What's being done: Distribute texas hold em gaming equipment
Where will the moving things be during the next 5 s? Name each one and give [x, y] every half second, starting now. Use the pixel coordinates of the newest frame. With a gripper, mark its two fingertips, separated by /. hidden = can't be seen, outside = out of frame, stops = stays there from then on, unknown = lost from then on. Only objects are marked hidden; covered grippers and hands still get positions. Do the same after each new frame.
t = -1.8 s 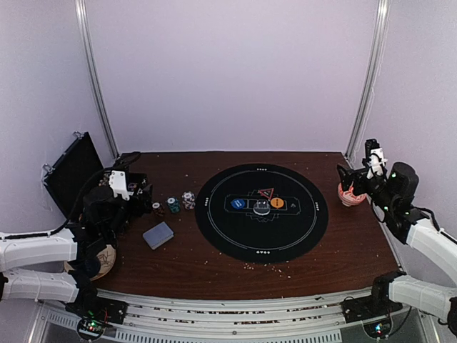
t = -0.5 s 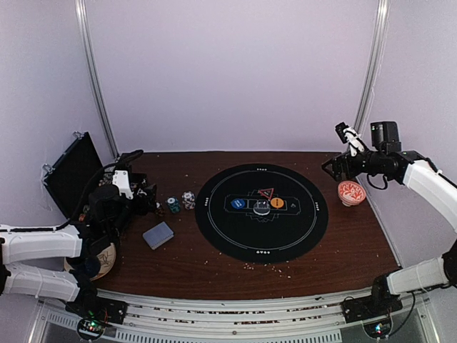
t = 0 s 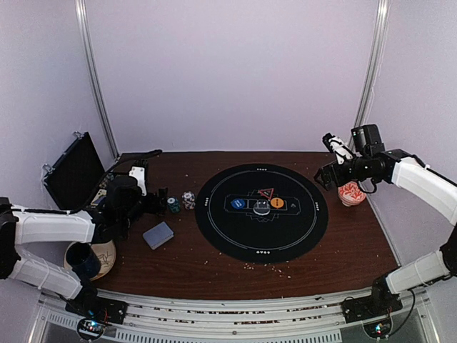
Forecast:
clear round dealer button: [261, 207] [261, 207] [261, 207] [261, 207] [261, 207] [261, 208] [259, 208] [251, 202] [236, 198] [220, 198] [209, 202]
left gripper: [165, 213]/[167, 190] [169, 213]/[171, 193] [174, 214]/[176, 196] stops
right gripper: [327, 190]/[315, 178] [311, 196]/[300, 183] [292, 199]/[281, 183] [270, 205]/[259, 191] [265, 214]/[252, 201] [265, 220]/[253, 208] [261, 219]/[252, 208] [251, 212]/[244, 201] [236, 207]/[229, 196] [219, 207]/[212, 196] [208, 209]/[203, 199]

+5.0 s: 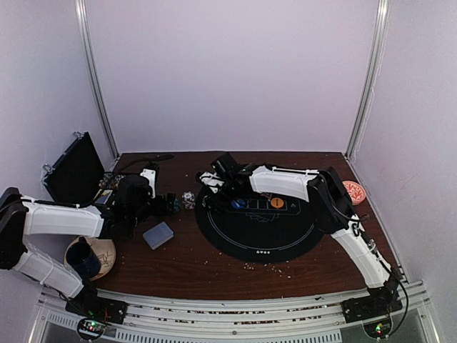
right gripper: [208, 210]/[203, 200] [204, 211]/[199, 201] [204, 211]/[198, 201] [204, 211]/[198, 201] [203, 211]/[197, 200] [202, 212]/[195, 200] [200, 212]/[194, 200] [202, 213]/[195, 200] [206, 213]/[197, 201] [220, 216]/[209, 202] [285, 206]/[276, 192]

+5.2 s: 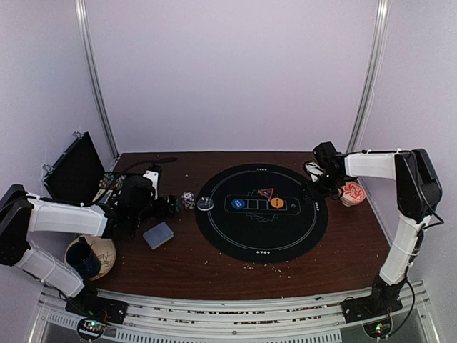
right gripper: [309, 202]/[301, 189] [319, 204]/[314, 191] [318, 206]/[314, 194] [318, 203]/[315, 195] [317, 201]/[315, 195] [319, 201]/[317, 195] [325, 200]/[323, 194] [302, 189]/[298, 181] [278, 177]/[271, 167] [266, 187]/[258, 178] [254, 199]/[247, 190]

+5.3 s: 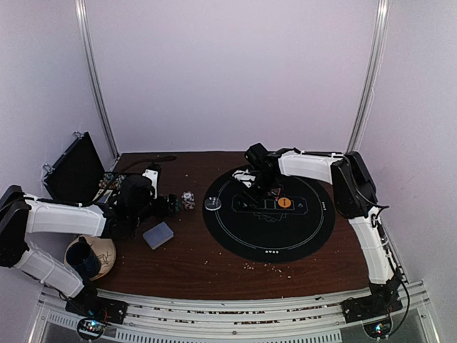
right gripper: [246, 207]/[239, 199] [247, 206]/[240, 198] [257, 195]/[248, 184] [254, 190]/[244, 179] [250, 200]/[241, 190] [247, 207]/[239, 198] [246, 207]/[239, 199] [245, 206]/[239, 199] [250, 197]/[245, 190] [262, 181]/[257, 174] [265, 179]/[260, 172]

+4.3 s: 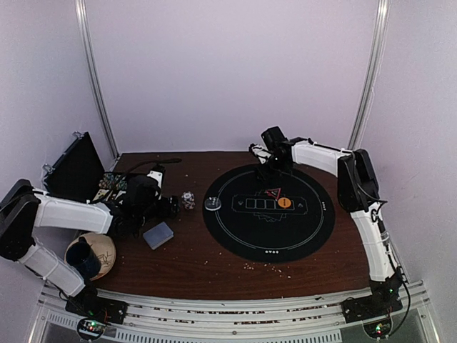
right gripper: [261, 182]/[256, 175] [264, 180]/[259, 173] [267, 177]/[262, 171] [269, 175]/[264, 168] [273, 176]/[266, 168] [277, 179]/[272, 170] [274, 179]/[269, 171] [274, 180]/[268, 171] [274, 181]/[266, 170] [278, 194]/[270, 184] [283, 207]/[275, 198]

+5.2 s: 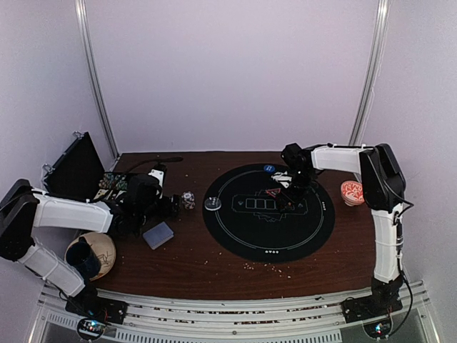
orange big blind button: [284, 202] [282, 204] [281, 205] [281, 205] [281, 205] [282, 206] [283, 213] [277, 226] stops
right gripper: [283, 211]/[275, 202] [281, 212]/[274, 202] [280, 212]/[273, 203] [279, 211]/[272, 203] [279, 211]/[273, 202] [282, 210]/[275, 202] [283, 217]/[275, 208] [279, 231]/[270, 222] [281, 233]/[271, 224] [287, 232]/[277, 222] [282, 232]/[273, 223]

